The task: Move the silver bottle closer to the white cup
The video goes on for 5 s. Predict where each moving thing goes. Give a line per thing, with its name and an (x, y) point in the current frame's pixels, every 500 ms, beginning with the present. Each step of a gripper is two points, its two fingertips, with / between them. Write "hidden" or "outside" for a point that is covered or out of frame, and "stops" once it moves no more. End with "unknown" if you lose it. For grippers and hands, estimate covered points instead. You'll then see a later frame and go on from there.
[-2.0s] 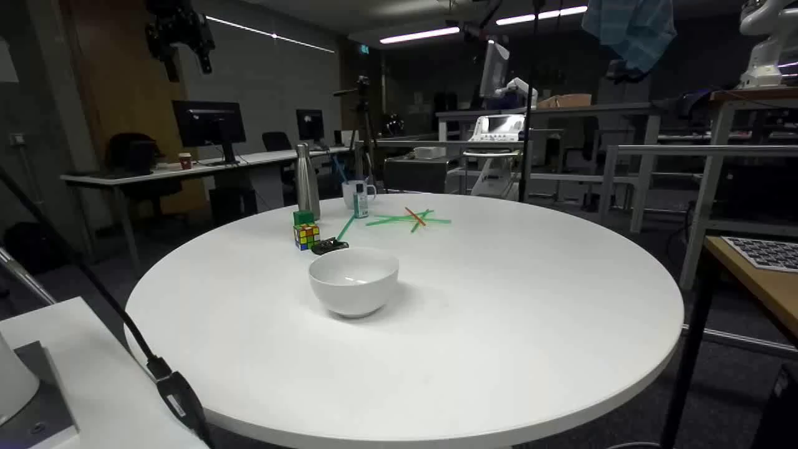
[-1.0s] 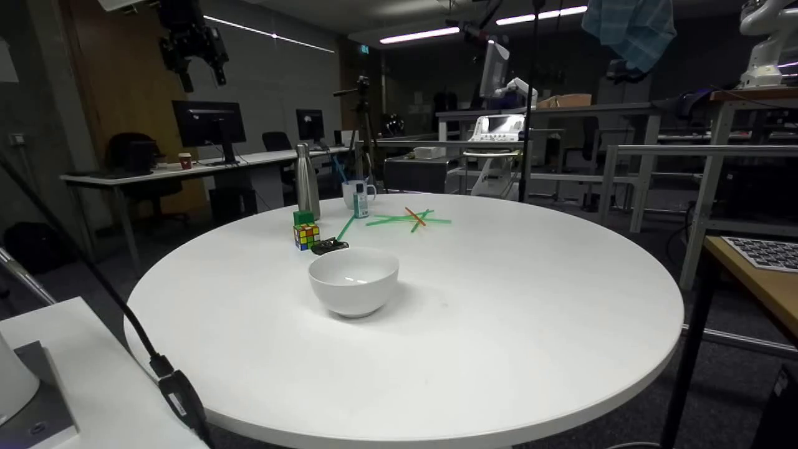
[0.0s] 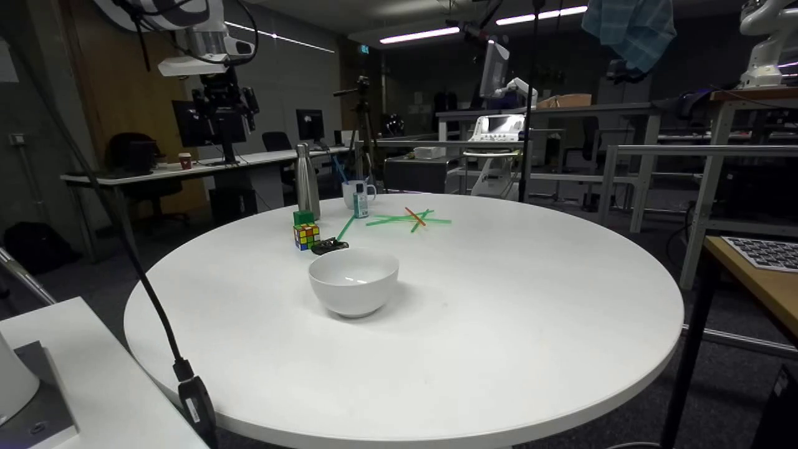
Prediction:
gripper: (252, 132)/(220, 133) (269, 135)/(237, 135) (303, 140)/(275, 142) (310, 142)/(283, 143) (307, 140)/(281, 139) (307, 140)/(281, 140) (307, 140)/(281, 140) (313, 142)/(288, 142) (319, 151)/(294, 151) stops

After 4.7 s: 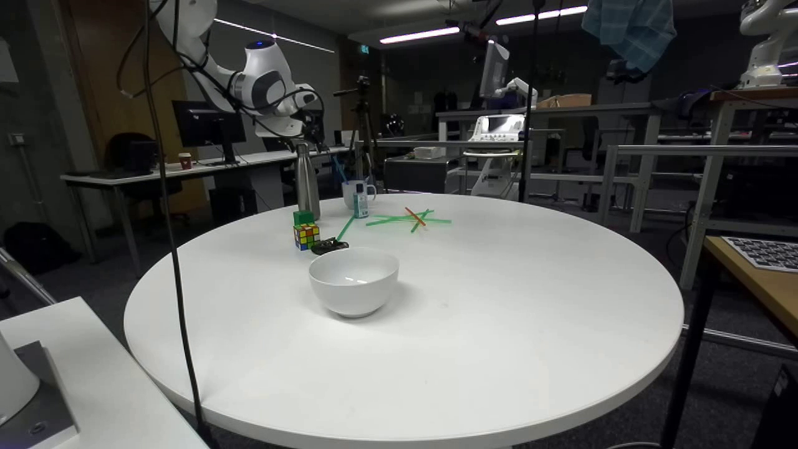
silver bottle: (307, 185) (307, 185) (307, 185) (307, 185) (304, 186) (301, 186) (301, 186) (304, 184) (309, 177) (323, 167) (335, 167)
gripper: (320, 151)/(295, 150) (317, 150)/(293, 148) (316, 151)/(291, 149) (316, 154)/(293, 151) (312, 156)/(302, 155) (309, 157)/(305, 156) (309, 157)/(304, 156) (312, 155)/(307, 155) (317, 148)/(312, 147) (328, 135)/(323, 135) (340, 134)/(335, 134)

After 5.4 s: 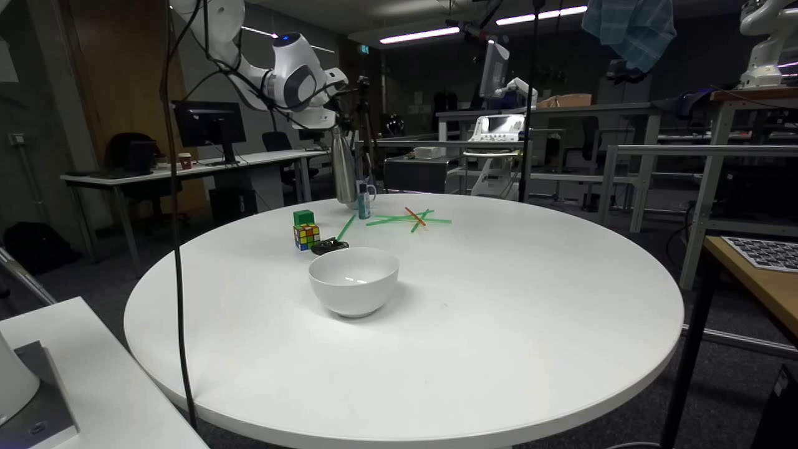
silver bottle: (344, 168) (345, 168) (342, 168) (340, 169) (338, 170) (336, 172) (335, 176) (334, 179) stops
gripper: (348, 136)/(343, 136) (350, 136)/(345, 136) (346, 136)/(341, 136) (344, 137)/(340, 137) (342, 138)/(337, 138) (341, 140)/(336, 140) (340, 145)/(335, 145) (338, 147)/(334, 147) (337, 151)/(333, 150) (338, 152)/(331, 152) (345, 148)/(325, 147)

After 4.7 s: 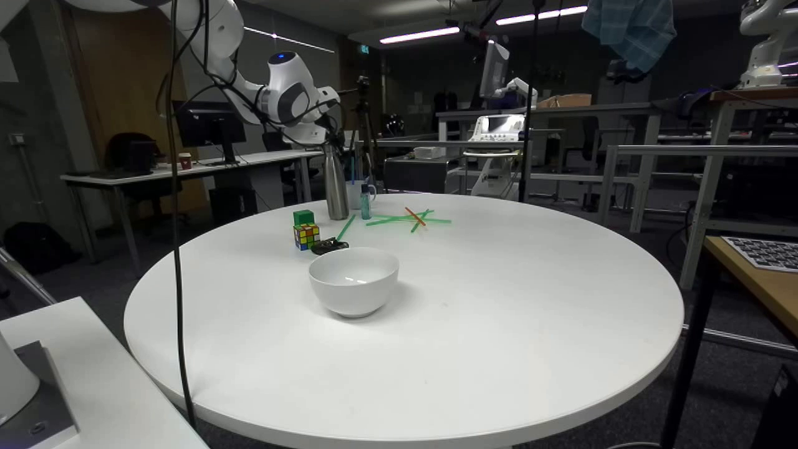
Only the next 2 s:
gripper: (342, 151)/(328, 150) (346, 146)/(323, 145) (346, 141)/(324, 141) (349, 127)/(326, 127) (352, 116)/(329, 118)

